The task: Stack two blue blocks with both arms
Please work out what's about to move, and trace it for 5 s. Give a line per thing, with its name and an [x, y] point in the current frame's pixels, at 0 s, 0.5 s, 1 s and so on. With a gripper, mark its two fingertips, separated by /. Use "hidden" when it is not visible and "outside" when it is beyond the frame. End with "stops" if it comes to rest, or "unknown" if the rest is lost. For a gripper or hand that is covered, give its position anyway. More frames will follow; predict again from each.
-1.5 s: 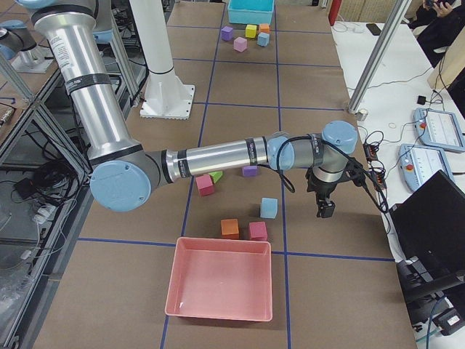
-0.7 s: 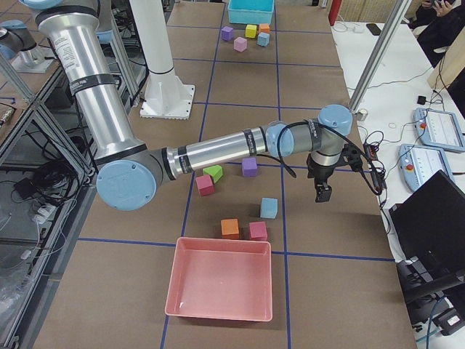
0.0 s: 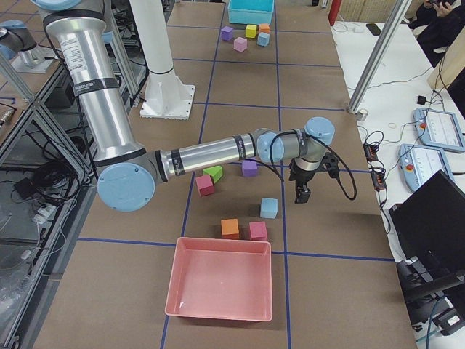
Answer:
light blue block: [269, 208] [269, 208] [269, 208] [269, 208] [269, 208] [269, 208] [269, 209] [268, 209] [271, 199] [276, 181] [281, 164]
robot's right gripper: [292, 181]/[297, 201] [283, 187]/[287, 207] [282, 190]/[285, 210] [280, 192]/[284, 211] [277, 195]/[280, 214] [271, 199]/[274, 219] [268, 202]/[271, 221] [268, 199]/[271, 218] [268, 202]/[270, 215] [270, 198]/[272, 210] [282, 163]/[284, 174]

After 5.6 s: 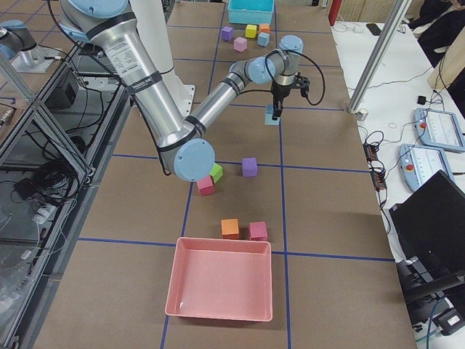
light blue block: [272, 115] [267, 110] [261, 104] stops
robot's left gripper: outside outside outside outside outside outside outside outside/[281, 2] [283, 10]/[280, 15] [283, 19]/[279, 24] [281, 23]/[277, 28]
robot's right gripper: [273, 110]/[274, 119] [264, 95]/[264, 102] [262, 97]/[262, 103] [260, 98]/[259, 105] [259, 95]/[259, 104] [270, 92]/[271, 103] [301, 105]/[305, 119] [328, 142]/[335, 160] [333, 169]/[342, 193] [319, 194]/[329, 218] [316, 199]/[327, 224]

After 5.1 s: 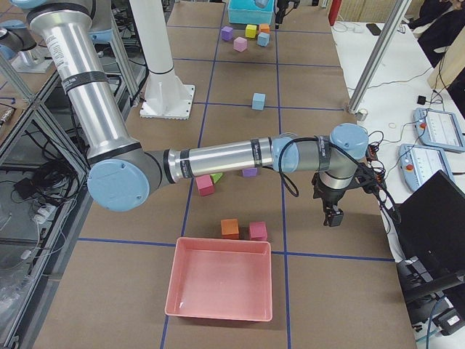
light blue block: [263, 39] [263, 39] [263, 39] [263, 39] [263, 39] [263, 39] [263, 39] [263, 39] [264, 39] [265, 45] [267, 53]
robot's left gripper: [280, 23]/[277, 28] [276, 28]/[273, 32] [275, 30]/[272, 35] [272, 32]/[269, 38] [268, 34]/[265, 40] [267, 35]/[264, 41] [267, 35]/[263, 41] [265, 37]/[262, 42] [265, 38]/[262, 42] [269, 39]/[267, 43] [278, 39]/[278, 44]

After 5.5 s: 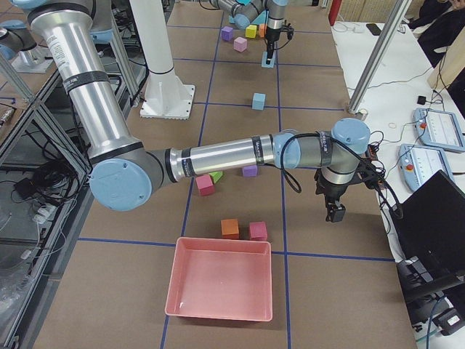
light blue block: [268, 60] [265, 78] [262, 86] [259, 90] stops
robot's left gripper: [267, 59]/[267, 65] [265, 77]/[265, 83] [262, 85]/[261, 92] [260, 87]/[258, 94] [258, 89]/[256, 96] [258, 90]/[256, 97] [259, 90]/[257, 97] [259, 90]/[258, 97] [261, 91]/[259, 98] [261, 88]/[259, 98] [267, 79]/[265, 89]

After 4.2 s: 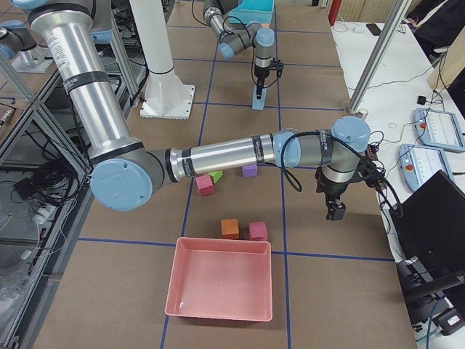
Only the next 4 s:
robot's left gripper: [261, 89]/[259, 98] [262, 86]/[260, 96] [271, 70]/[270, 78] [286, 36]/[285, 42] [290, 7]/[288, 13] outside outside outside outside

